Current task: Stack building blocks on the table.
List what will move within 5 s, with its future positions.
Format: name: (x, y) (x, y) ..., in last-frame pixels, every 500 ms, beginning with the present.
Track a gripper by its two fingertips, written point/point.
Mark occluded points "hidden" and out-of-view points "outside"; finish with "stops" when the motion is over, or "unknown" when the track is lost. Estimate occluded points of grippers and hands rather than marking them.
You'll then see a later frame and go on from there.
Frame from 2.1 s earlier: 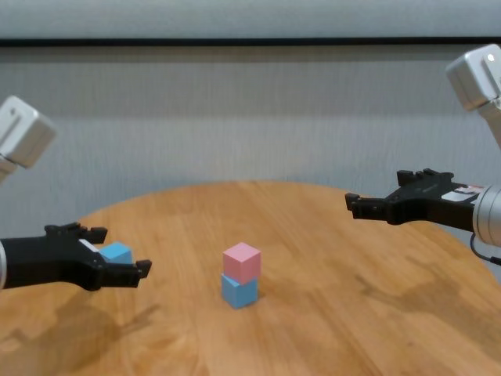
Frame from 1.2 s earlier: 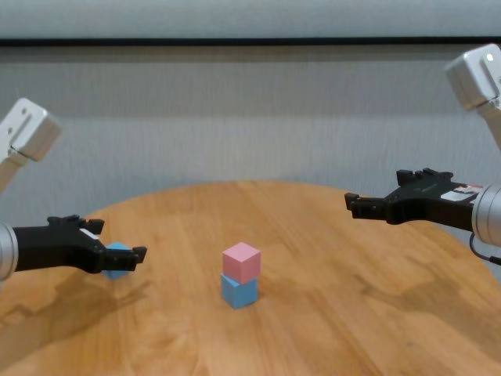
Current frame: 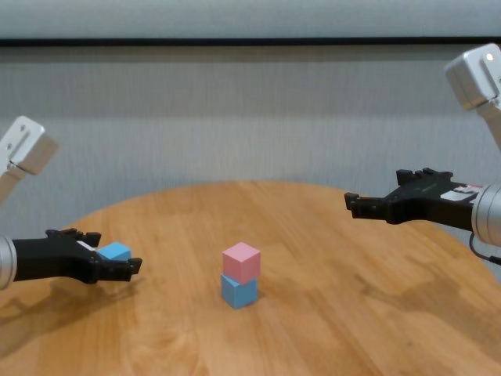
blue cube: (116, 261) (116, 261) (116, 261) (117, 261) (115, 262) (136, 239) (168, 235) (184, 223) (199, 213) (208, 213) (212, 221)
robot's left gripper: (100, 231)/(137, 255) (102, 235)/(139, 259) (105, 238)/(140, 261) (111, 242)/(136, 259) (115, 243)/(131, 255) (133, 226)/(147, 238) (163, 215)/(178, 230) (183, 209)/(198, 224) (199, 195)/(214, 209) (207, 195)/(222, 209) (211, 201)/(226, 215)

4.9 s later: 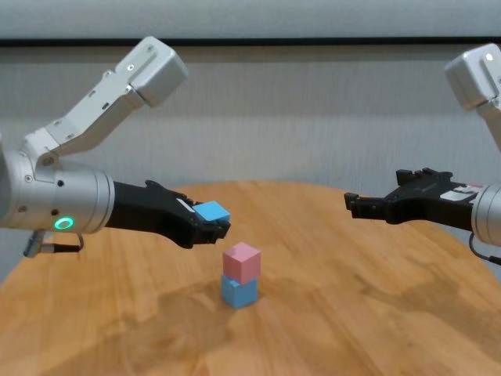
blue cube: (210, 222) (219, 218) (228, 220) (232, 227) (239, 227) (244, 235) (245, 238) (243, 238) (242, 238) stops
robot's left gripper: (209, 200)/(225, 214) (218, 199)/(234, 212) (226, 203)/(242, 216) (229, 210)/(246, 222) (237, 210)/(254, 221) (241, 216)/(258, 227) (242, 222)/(259, 233) (242, 220)/(259, 231) (240, 219)/(258, 231) (234, 211)/(262, 228) (217, 177)/(258, 201)

